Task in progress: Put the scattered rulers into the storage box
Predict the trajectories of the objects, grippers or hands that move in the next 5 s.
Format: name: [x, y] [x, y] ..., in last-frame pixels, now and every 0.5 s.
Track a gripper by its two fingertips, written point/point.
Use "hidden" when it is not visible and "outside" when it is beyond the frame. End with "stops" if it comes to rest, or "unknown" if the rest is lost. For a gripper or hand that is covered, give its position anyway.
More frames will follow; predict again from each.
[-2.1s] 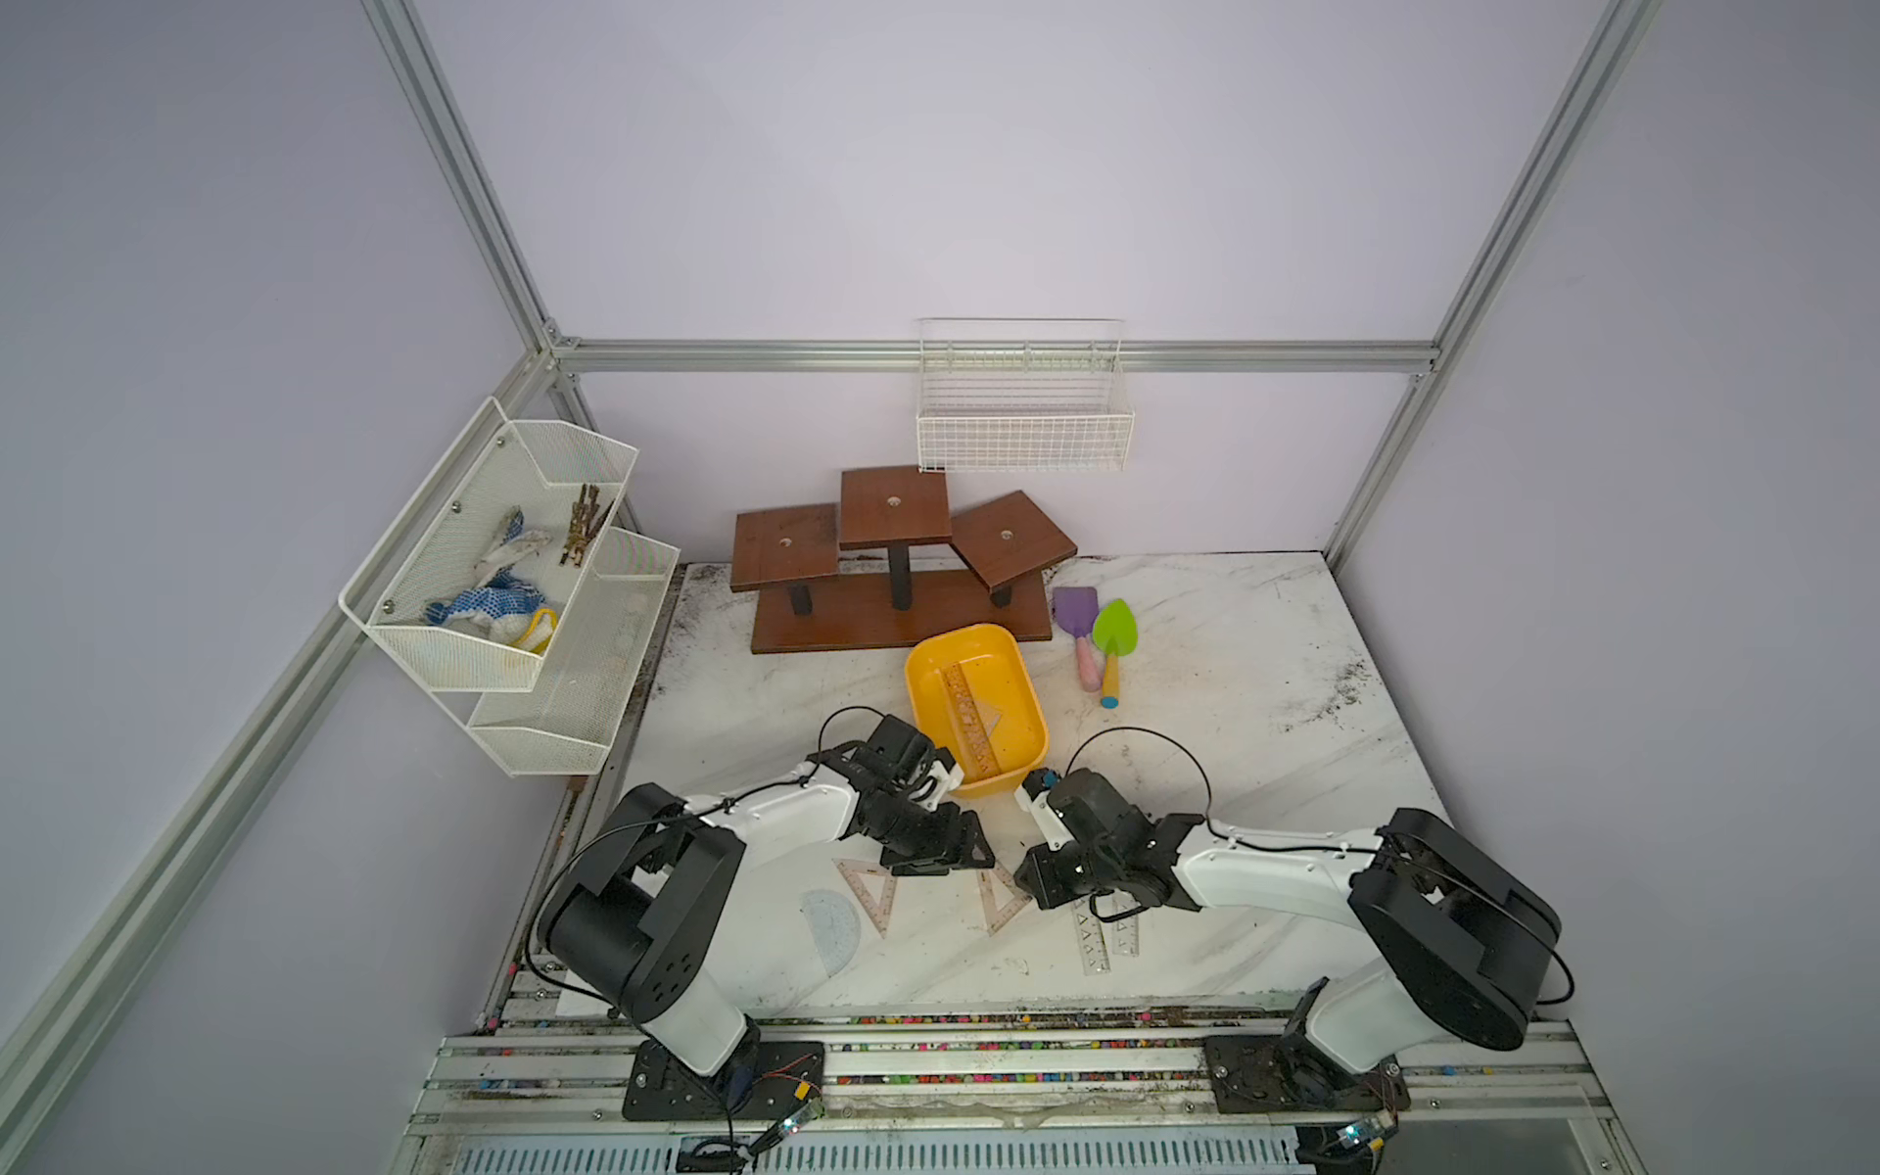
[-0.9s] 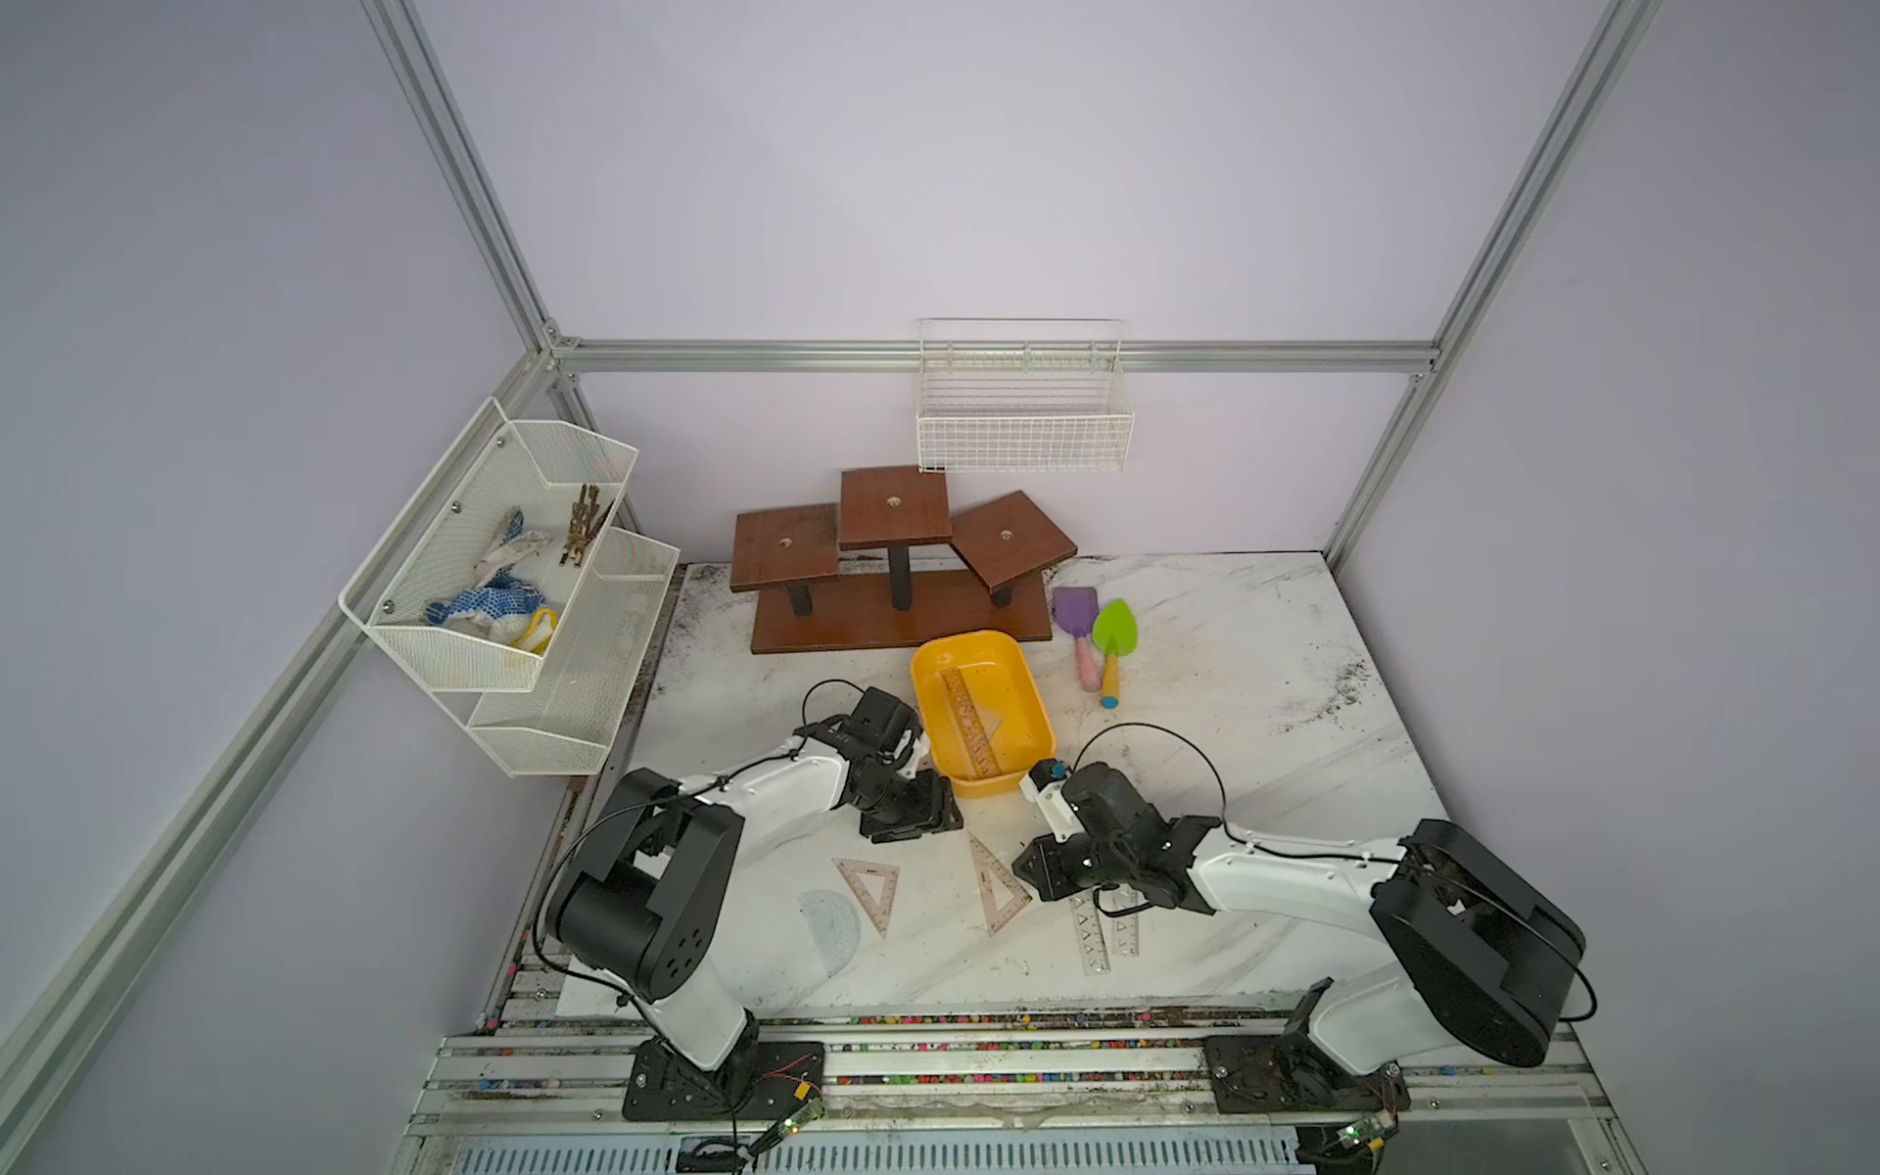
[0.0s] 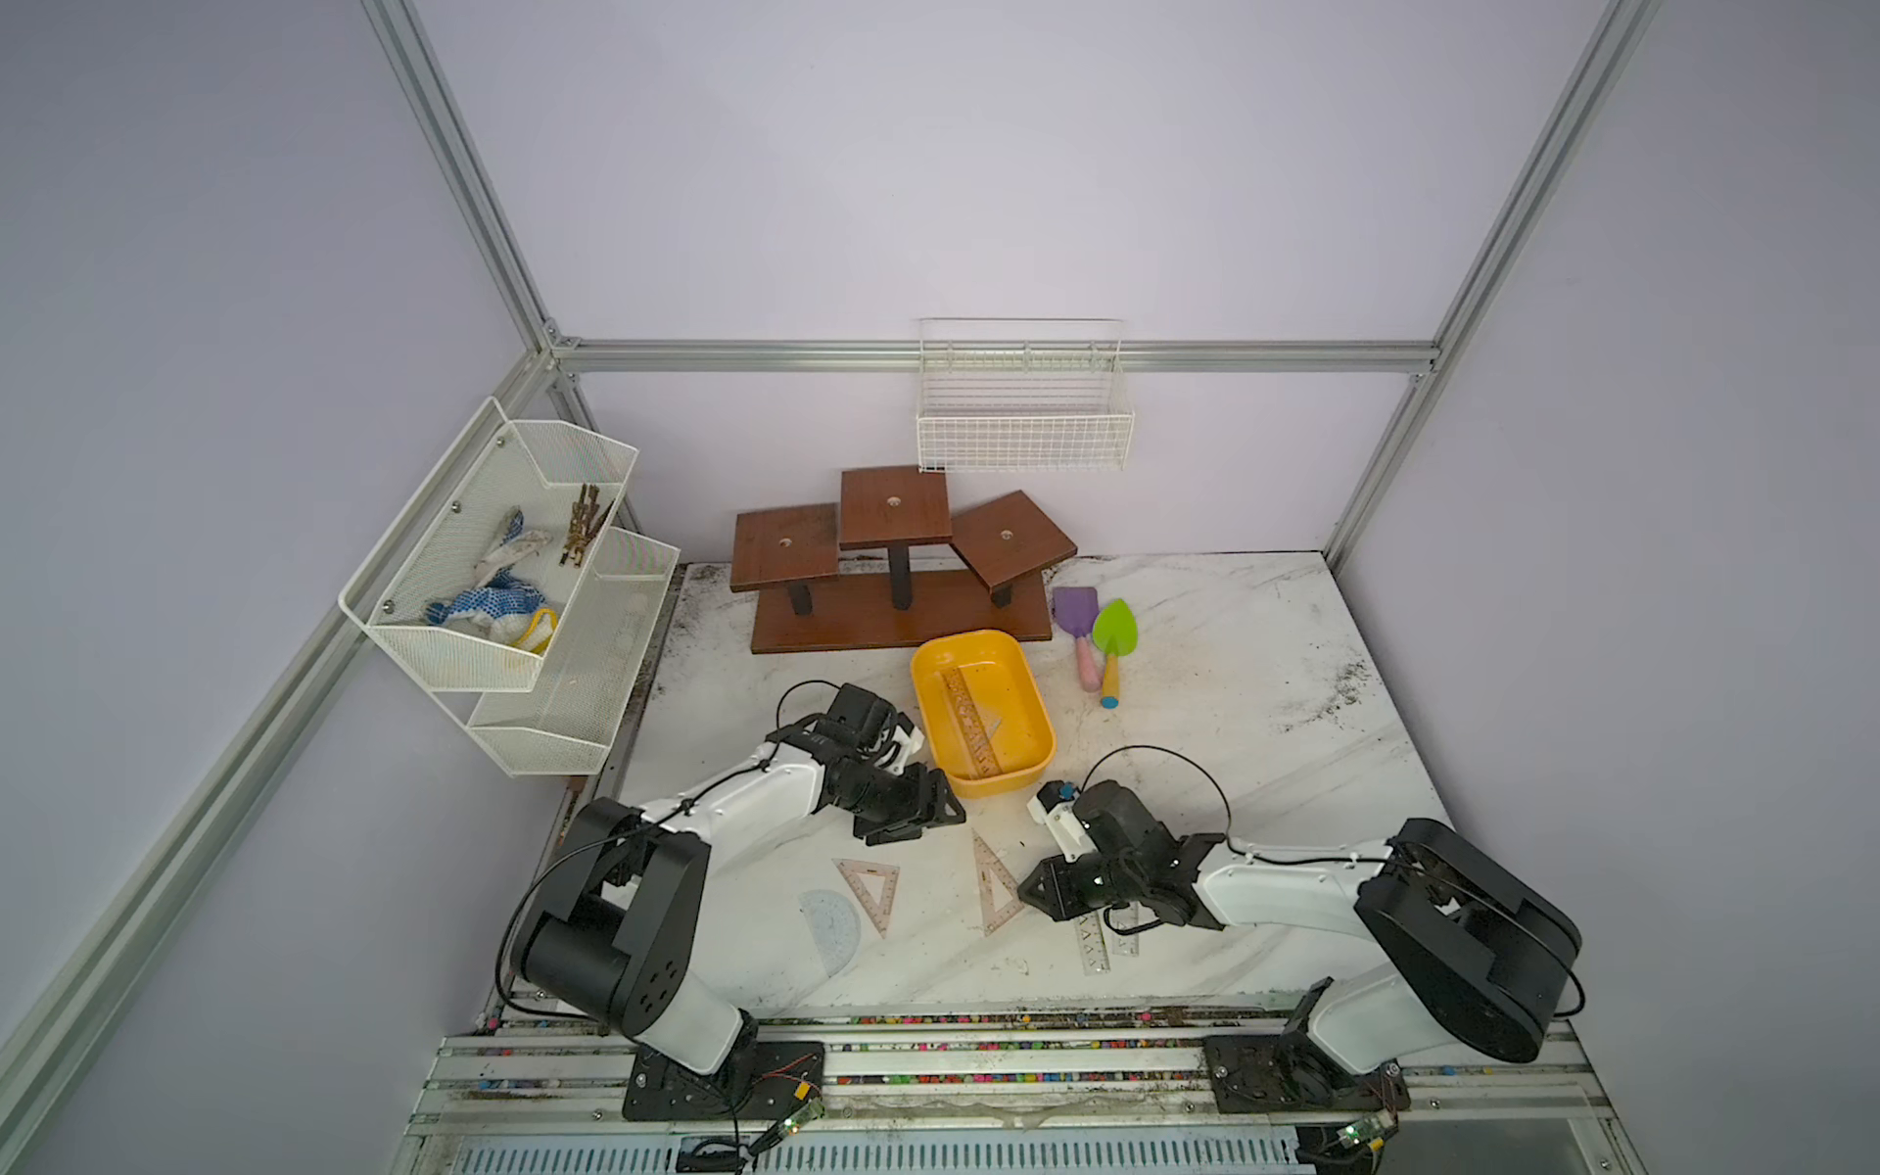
robot's left gripper: [922, 832]/[964, 818] [935, 861]/[976, 848] [946, 877]/[985, 866] [943, 891]/[983, 879] [947, 904]/[987, 893] [964, 908]/[996, 898] stops

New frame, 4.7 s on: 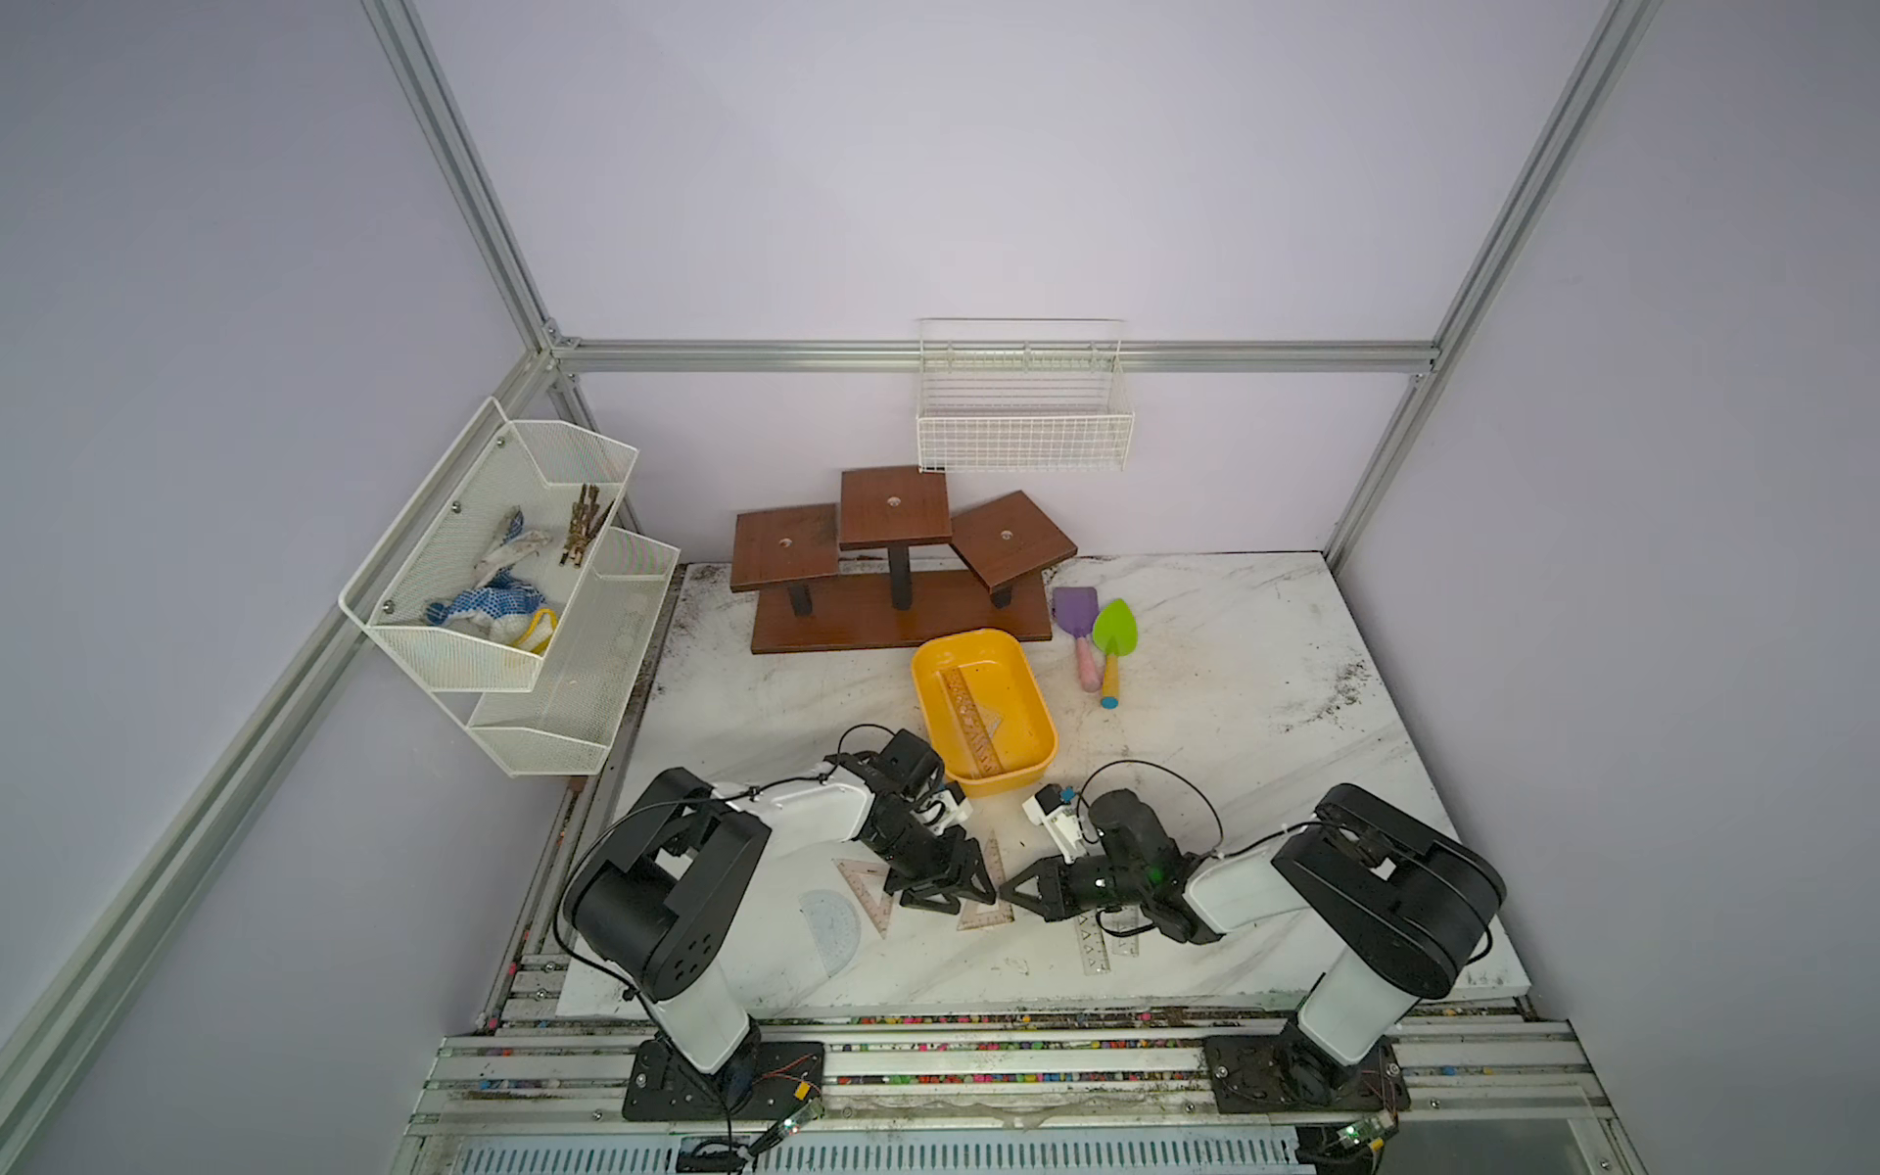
long pink triangle ruler: [990, 893] [990, 893] [990, 893] [990, 893] [989, 893] [988, 893] [985, 856] [982, 794] [978, 731] [981, 727] [972, 686]
robot's left gripper: [958, 909]/[993, 900] [963, 911]/[996, 902] [956, 909]/[993, 901] [957, 910]/[994, 902] [960, 911]/[997, 903] [973, 913]/[1001, 906] [983, 911]/[985, 911] [986, 823]/[987, 823] [989, 759]/[989, 759] [992, 747]/[992, 747] [939, 741]/[960, 720]
robot's right gripper: [1004, 893]/[1006, 893] [1004, 895]/[1006, 895] [1005, 895]/[1006, 895] [1006, 895]/[1008, 895] [1008, 896]/[1010, 895] [1007, 896]/[1009, 895] [1015, 894]/[1017, 894] [1018, 815]/[1031, 814] [1004, 764]/[1009, 777] [996, 750]/[997, 753] [981, 693]/[983, 694]

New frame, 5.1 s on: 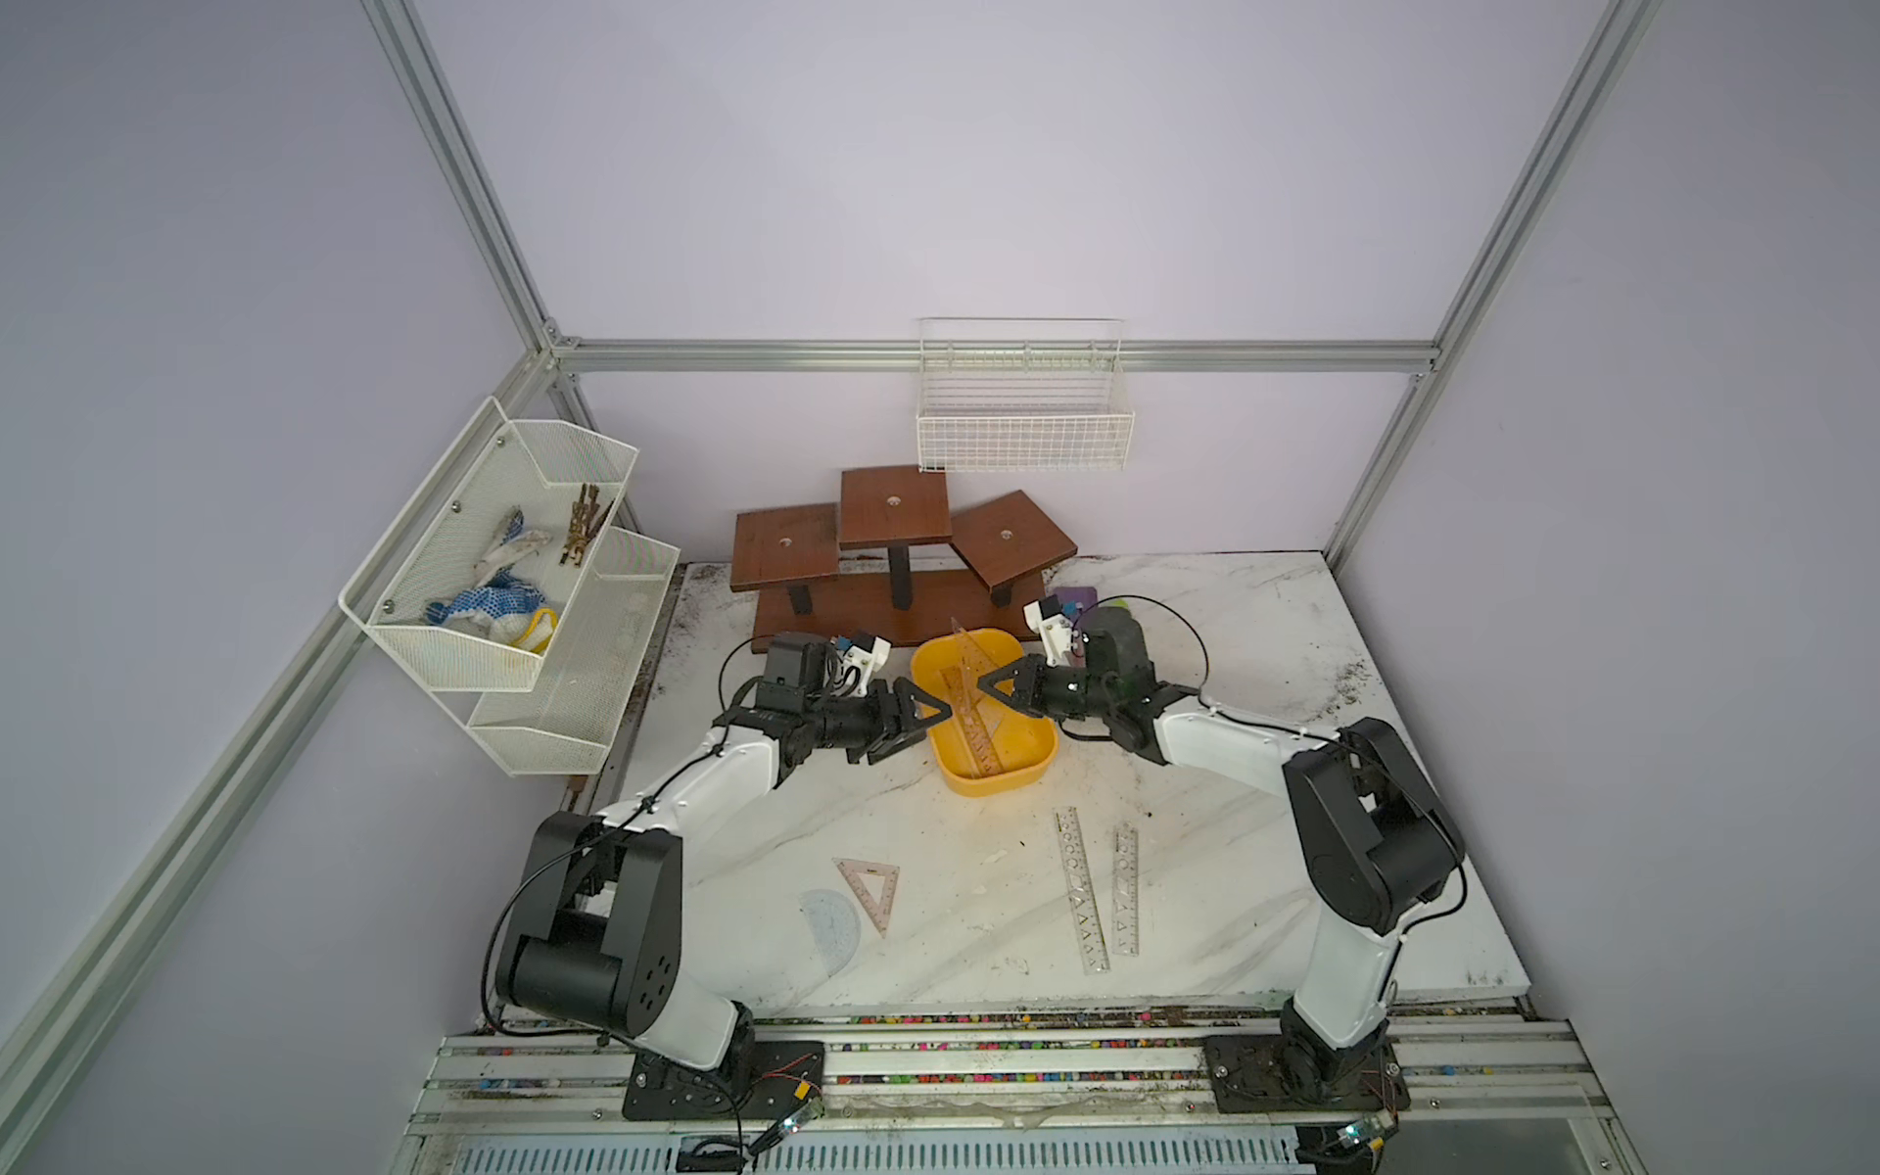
long pink triangle ruler: [969, 676] [975, 723] [975, 726] [975, 728] [975, 731] [972, 733] [966, 735] stops
robot's left gripper: [925, 731]/[950, 711] [904, 744]/[933, 724] [902, 746]/[932, 726] [901, 749]/[932, 728] [901, 755]/[934, 731] [908, 762]/[942, 737] [906, 765]/[940, 740] [897, 791]/[935, 768] [947, 849]/[992, 840] [951, 865]/[997, 857] [976, 876]/[1017, 869]
robot's right gripper: [977, 684]/[979, 684] [946, 726]/[949, 726] [949, 732]/[958, 732] [952, 702]/[974, 700] [1019, 692]/[1058, 690] [1017, 730]/[1055, 729] [998, 746]/[1033, 746] [1030, 758]/[1063, 755] [1070, 864]/[1105, 860] [1057, 883]/[1086, 880] [1054, 877]/[1077, 876]

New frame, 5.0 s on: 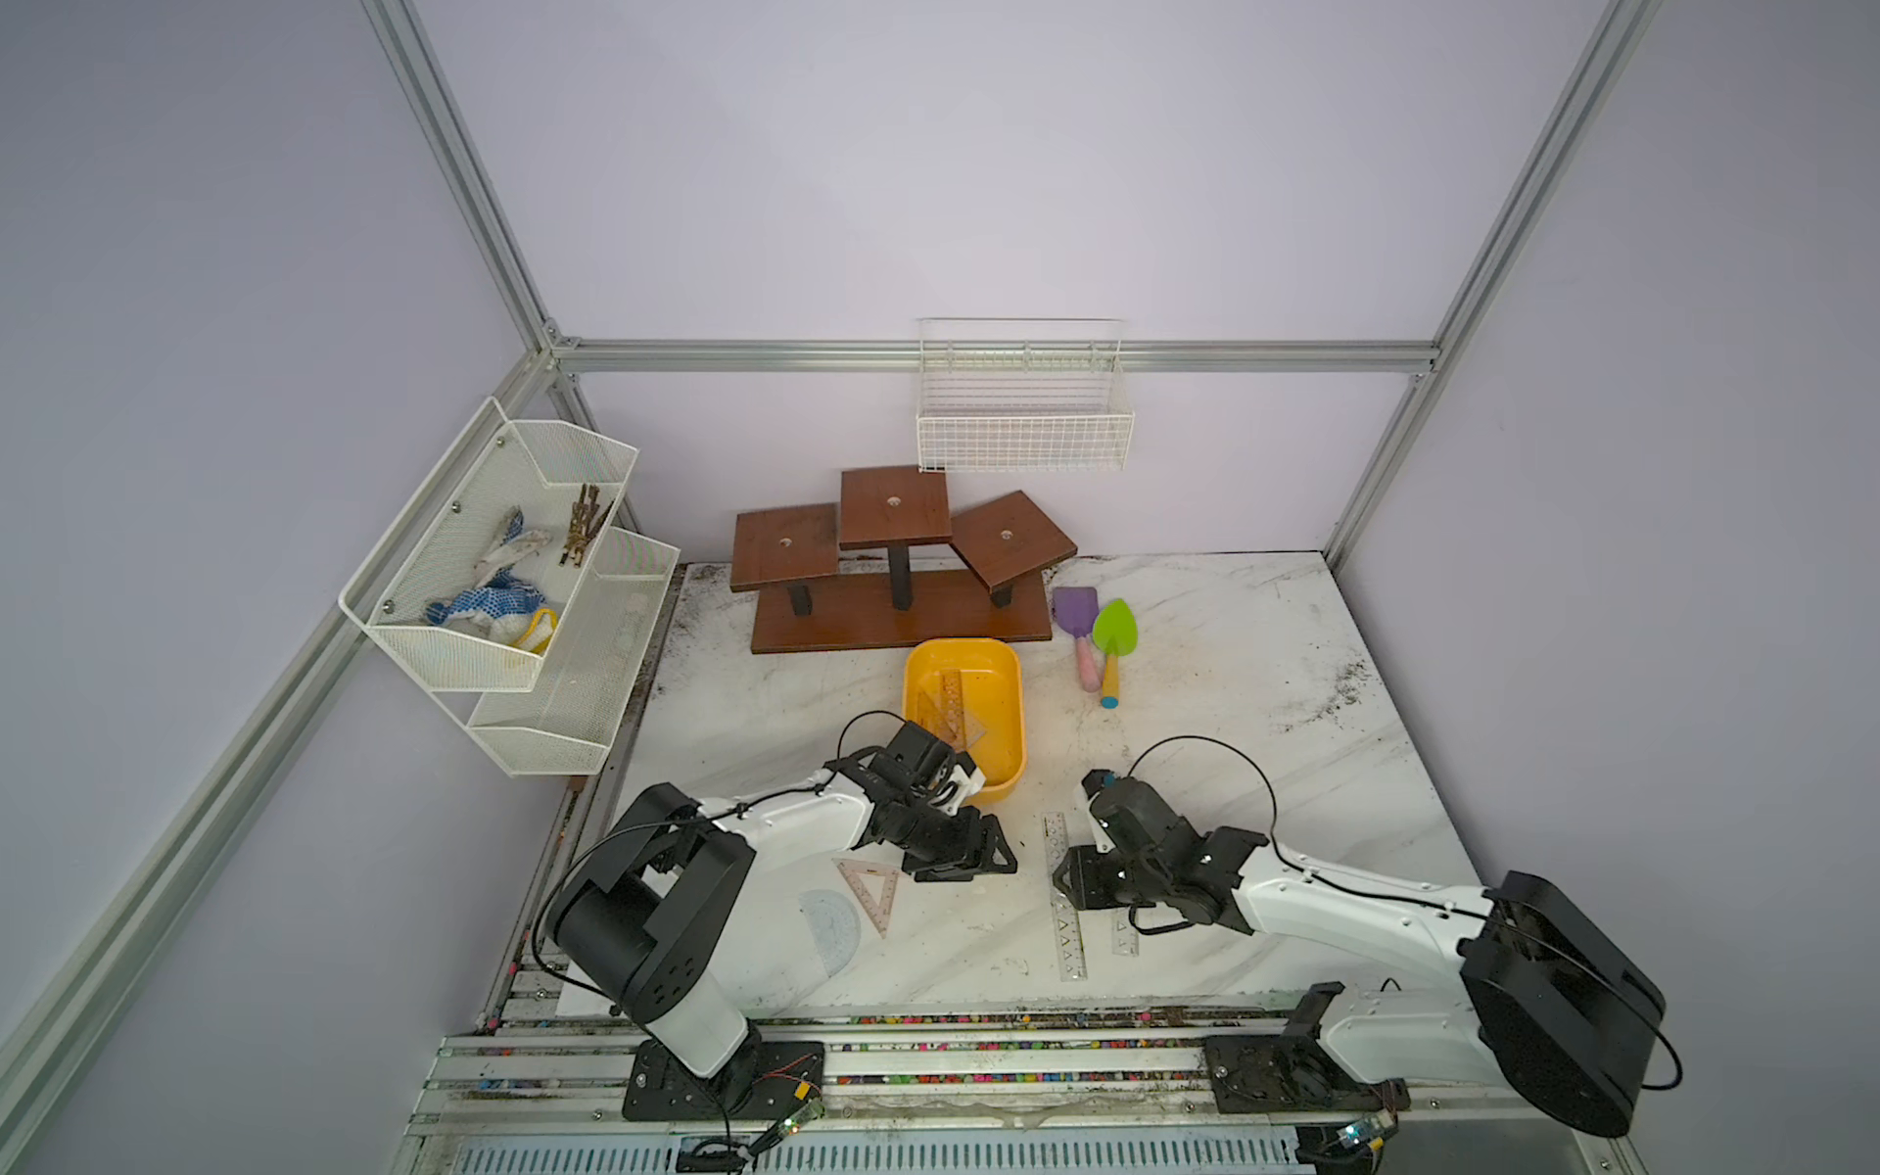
robot's left gripper: [976, 876]/[1017, 869] [1027, 864]/[1062, 861] [1032, 864]/[1067, 860] [1033, 864]/[1067, 861] [1038, 867]/[1066, 864] [1018, 876]/[1052, 874] [997, 893]/[1039, 891] [996, 898]/[1032, 897] [1003, 898]/[1038, 898] stops

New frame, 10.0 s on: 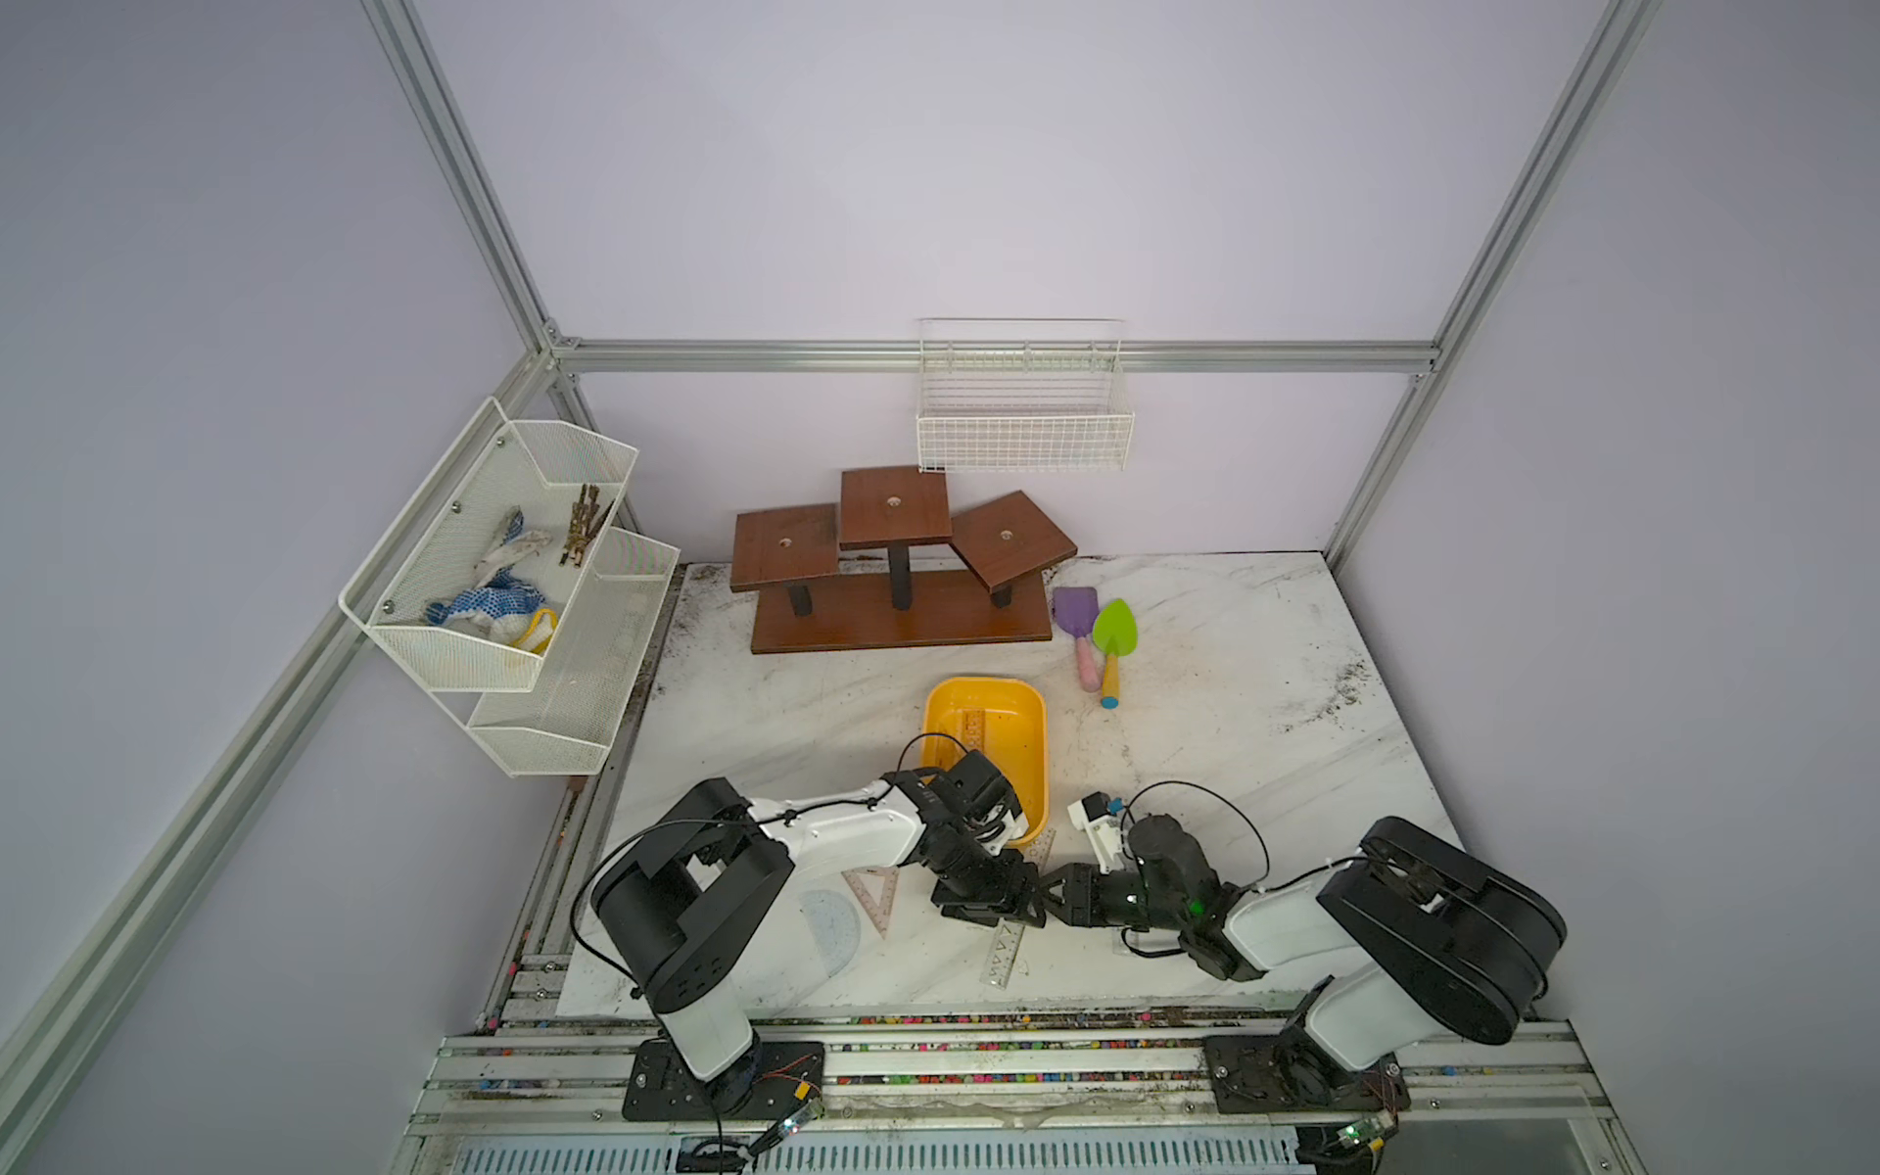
yellow storage box: [984, 761] [984, 761] [984, 761] [984, 761] [984, 761] [983, 761] [981, 761] [981, 762] [981, 764] [968, 757] [916, 729]
long pink triangle ruler: [972, 775] [972, 775] [972, 775] [972, 775] [972, 775] [972, 775] [969, 775] [969, 776] [969, 778] [957, 772] [908, 744]
brown straight ruler: [972, 770] [972, 770] [972, 770] [972, 770] [972, 770] [972, 770] [969, 770] [969, 771] [969, 773] [958, 766] [913, 738]
robot's left gripper: [998, 921]/[1043, 922] [996, 916]/[1037, 917] [987, 911]/[1021, 910] [987, 911]/[1021, 910] [983, 910]/[1017, 909] [981, 909]/[1016, 908] [989, 911]/[1021, 909] [1000, 916]/[1030, 915] [956, 876]/[996, 874] [927, 857]/[966, 849] [887, 817]/[919, 800]
robot's right gripper: [1027, 891]/[1039, 891] [1034, 887]/[1038, 887] [1032, 898]/[1034, 898] [1027, 901]/[1029, 902] [1016, 884]/[1018, 884] [1023, 905]/[1025, 905] [1023, 907]/[1025, 907] [1019, 904]/[1020, 904] [1033, 842]/[1052, 844] [996, 784]/[1035, 788] [932, 738]/[965, 740]

